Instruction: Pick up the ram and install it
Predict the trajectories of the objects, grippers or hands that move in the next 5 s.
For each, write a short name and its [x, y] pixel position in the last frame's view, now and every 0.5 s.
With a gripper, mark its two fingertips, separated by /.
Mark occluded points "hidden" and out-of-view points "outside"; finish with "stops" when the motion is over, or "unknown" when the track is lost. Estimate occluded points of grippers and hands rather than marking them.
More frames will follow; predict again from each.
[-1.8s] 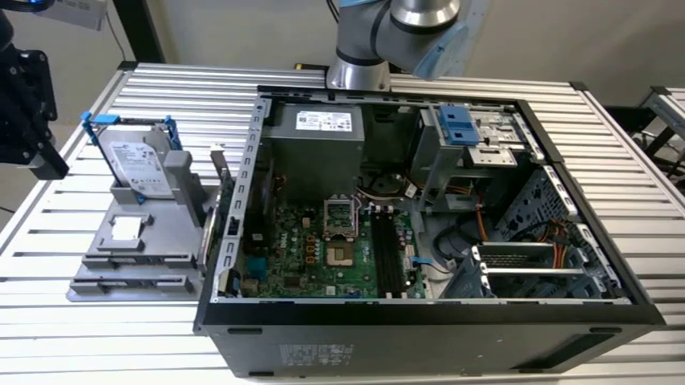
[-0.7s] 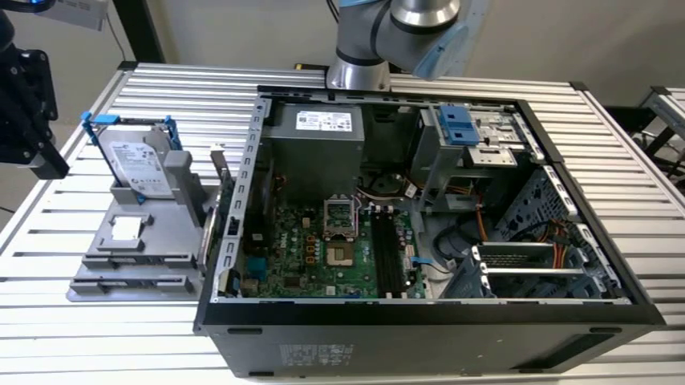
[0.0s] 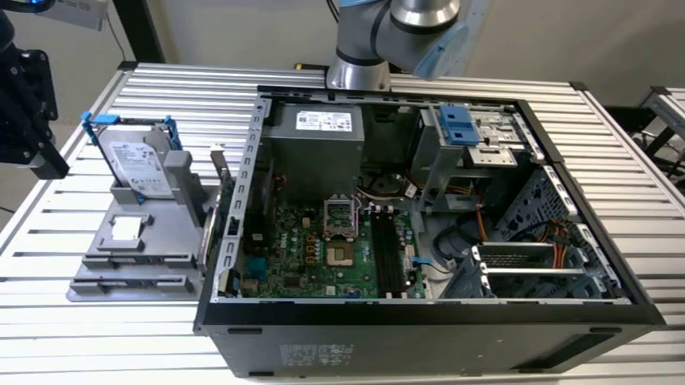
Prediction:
gripper: [58, 173]/[58, 173] [67, 131]/[30, 200] [67, 131]/[30, 200] [67, 131]/[30, 200] [68, 133]/[32, 201] [71, 137]/[36, 206] [75, 142]/[41, 210] [78, 146]/[44, 213] [81, 149]/[48, 216] [84, 153]/[53, 219] [88, 157]/[57, 222]

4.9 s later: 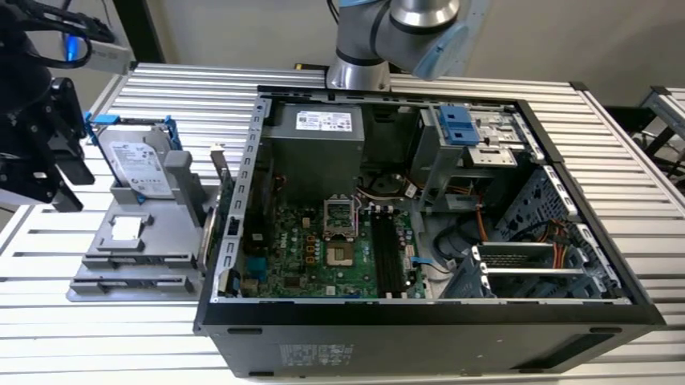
gripper: [87, 156]/[57, 222] [91, 160]/[61, 224] [94, 163]/[64, 226] [95, 164]/[65, 228] [95, 164]/[65, 228] [95, 165]/[66, 228] [96, 167]/[68, 230] [98, 170]/[70, 233] [100, 172]/[71, 235] [101, 175]/[73, 238] [102, 180]/[75, 243]

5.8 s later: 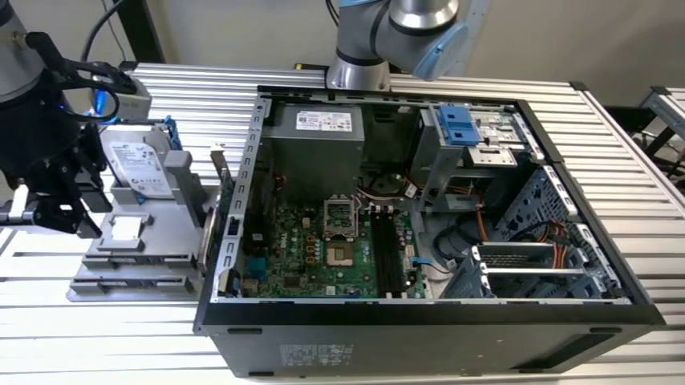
gripper: [106, 187]/[79, 250] [108, 190]/[81, 253] [110, 194]/[83, 257] [111, 197]/[85, 260] [113, 201]/[87, 263] [114, 205]/[89, 268] [115, 211]/[90, 274] [116, 216]/[91, 279] [116, 221]/[91, 285] [115, 224]/[91, 288] [115, 227]/[90, 291]

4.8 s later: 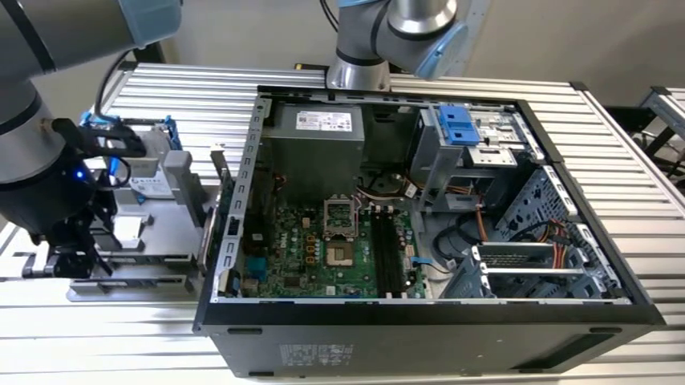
gripper: [115, 226]/[90, 290] [115, 230]/[91, 293] [118, 233]/[94, 296] [120, 236]/[97, 299] [122, 239]/[100, 301] [124, 243]/[103, 304] stops

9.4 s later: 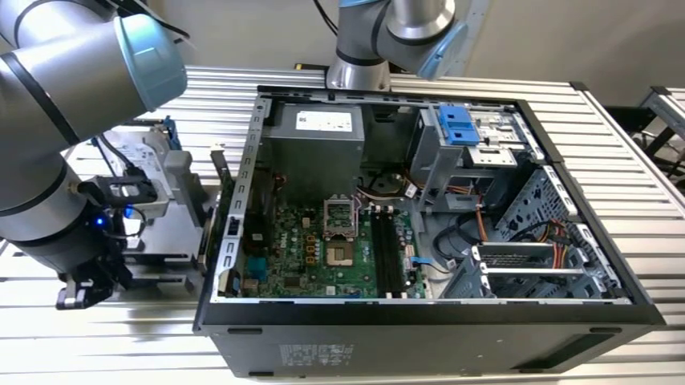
green RAM stick: [131, 284] [131, 284] [131, 284] [131, 283] [131, 282] [131, 281] [128, 277] [125, 272] [122, 267] [118, 263] [113, 256]
gripper: [126, 249]/[108, 312] [126, 249]/[108, 312] [126, 249]/[108, 312] [121, 283]/[121, 283] [121, 283]/[121, 283] [121, 282]/[121, 282] [117, 278]/[117, 278] [113, 272]/[113, 272] [110, 269]/[110, 269] [106, 265]/[106, 265] [100, 258]/[100, 258]

